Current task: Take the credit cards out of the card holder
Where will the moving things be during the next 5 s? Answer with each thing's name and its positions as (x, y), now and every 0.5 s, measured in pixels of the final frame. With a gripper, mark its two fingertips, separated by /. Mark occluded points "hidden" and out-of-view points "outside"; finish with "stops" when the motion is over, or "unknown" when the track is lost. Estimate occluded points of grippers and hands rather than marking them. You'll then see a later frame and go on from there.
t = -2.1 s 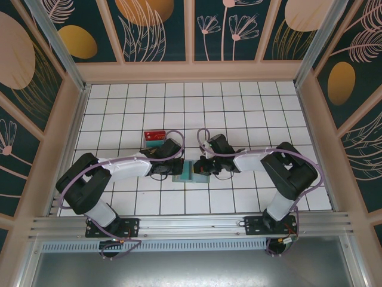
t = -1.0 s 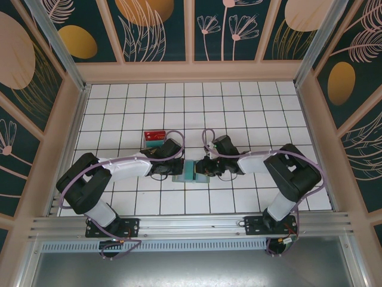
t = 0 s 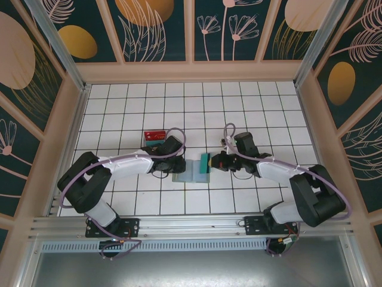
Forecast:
teal credit card: (205, 163) (204, 156) (202, 148) (200, 140) (189, 141) (173, 138) hidden (156, 144) (156, 144) (156, 144) hidden
robot's left gripper: (180, 167)/(184, 167) (185, 149)/(193, 147) (194, 146)/(198, 144) (197, 142)/(198, 142) (187, 142)/(187, 142) (164, 141)/(164, 141) (156, 147)/(156, 147) (154, 146)/(154, 147) (155, 146)/(155, 147) (155, 145)/(156, 148) (153, 136)/(156, 145)
robot's right gripper: (209, 163)/(209, 163) (211, 149)/(211, 149) (206, 141)/(206, 142) (204, 141)/(206, 142) (202, 143)/(211, 145) (204, 141)/(214, 143) (204, 142)/(214, 144) (205, 142)/(216, 145) (206, 144)/(216, 147) stops

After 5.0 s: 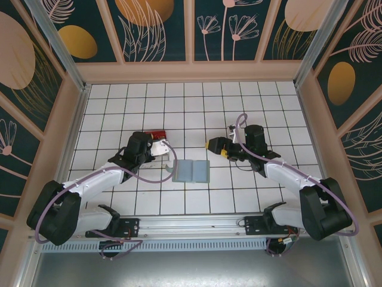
robot's left gripper: (153, 136)/(156, 146) (145, 110)/(162, 126) (149, 114)/(162, 117) (166, 149)/(171, 148) (176, 162)/(182, 161) (179, 170)/(185, 169) (179, 172)/(185, 171) (186, 173)/(194, 172) (183, 167)/(190, 166) (175, 171)/(183, 170) (178, 172)/(185, 172)
robot's right gripper: (206, 145)/(216, 148) (206, 145)/(216, 148) (201, 155)/(209, 156) (205, 168)/(206, 168) (209, 172)/(209, 172) stops

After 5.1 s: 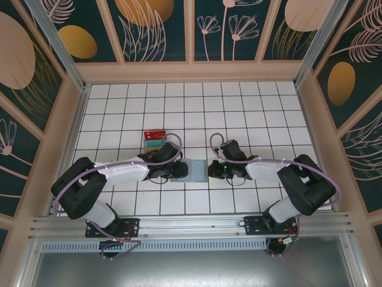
robot's left gripper: (179, 172)/(187, 172) (187, 171)/(195, 170) (199, 167)/(206, 167) (182, 154)/(190, 154) (172, 170)/(180, 169) (175, 171)/(182, 170) (178, 170)/(186, 170) (179, 170)/(190, 169) (180, 170)/(192, 169) (181, 170)/(196, 169) (181, 169)/(195, 168)

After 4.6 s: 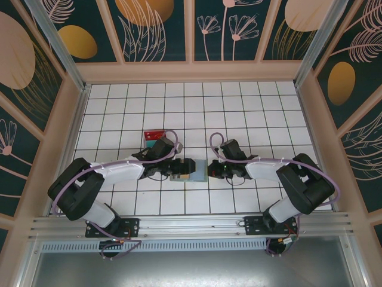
robot's left gripper: (182, 170)/(196, 169) (180, 168)/(191, 167) (175, 164)/(176, 164) (176, 168)/(177, 168) stops
robot's right gripper: (207, 172)/(207, 172) (208, 171)/(208, 171) (200, 157)/(200, 157) (191, 163)/(191, 163) (188, 164)/(188, 164) (187, 167)/(188, 167) (187, 167)/(188, 168) stops

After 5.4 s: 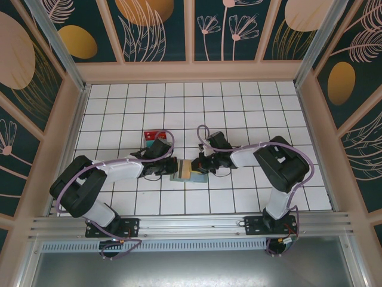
gold credit card: (185, 169) (190, 163) (194, 156) (197, 150) (191, 148) (189, 148) (188, 147) (189, 148) (176, 149) (159, 151) (158, 151)
robot's left gripper: (177, 168)/(177, 168) (177, 168)/(178, 168) (175, 164)/(182, 163) (179, 148)/(185, 145) (184, 145)/(187, 143) (183, 147)/(186, 144) (184, 147)/(185, 146) (184, 145)/(184, 145) (176, 146)/(177, 146) (159, 149)/(159, 149) (152, 149)/(152, 149)
robot's right gripper: (190, 169)/(190, 169) (201, 169)/(201, 169) (206, 163)/(206, 163) (202, 149)/(202, 149) (196, 148)/(196, 148) (195, 147)/(195, 147) (194, 147)/(194, 147) (194, 150)/(195, 150) (193, 149)/(202, 149) (195, 149)/(205, 149) (196, 150)/(207, 150)

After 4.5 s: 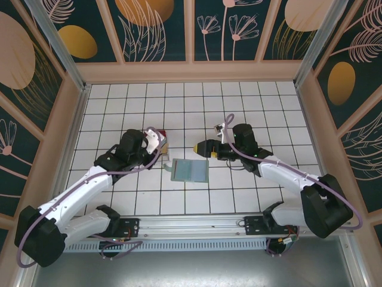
robot's left gripper: (159, 149)/(159, 149) (152, 149)/(152, 149) (154, 150)/(154, 150) (157, 151)/(157, 151) (158, 150)/(158, 152) (155, 145)/(159, 154) (149, 123)/(167, 138) (145, 127)/(161, 128) (161, 150)/(171, 148) (174, 165)/(182, 163) (175, 170)/(183, 169)
robot's right gripper: (195, 149)/(205, 149) (196, 150)/(207, 150) (196, 151)/(207, 151) (199, 151)/(210, 152) (200, 153)/(210, 154) (200, 153)/(210, 154) (201, 152)/(212, 153) (204, 160)/(206, 160) (205, 169)/(206, 169) stops

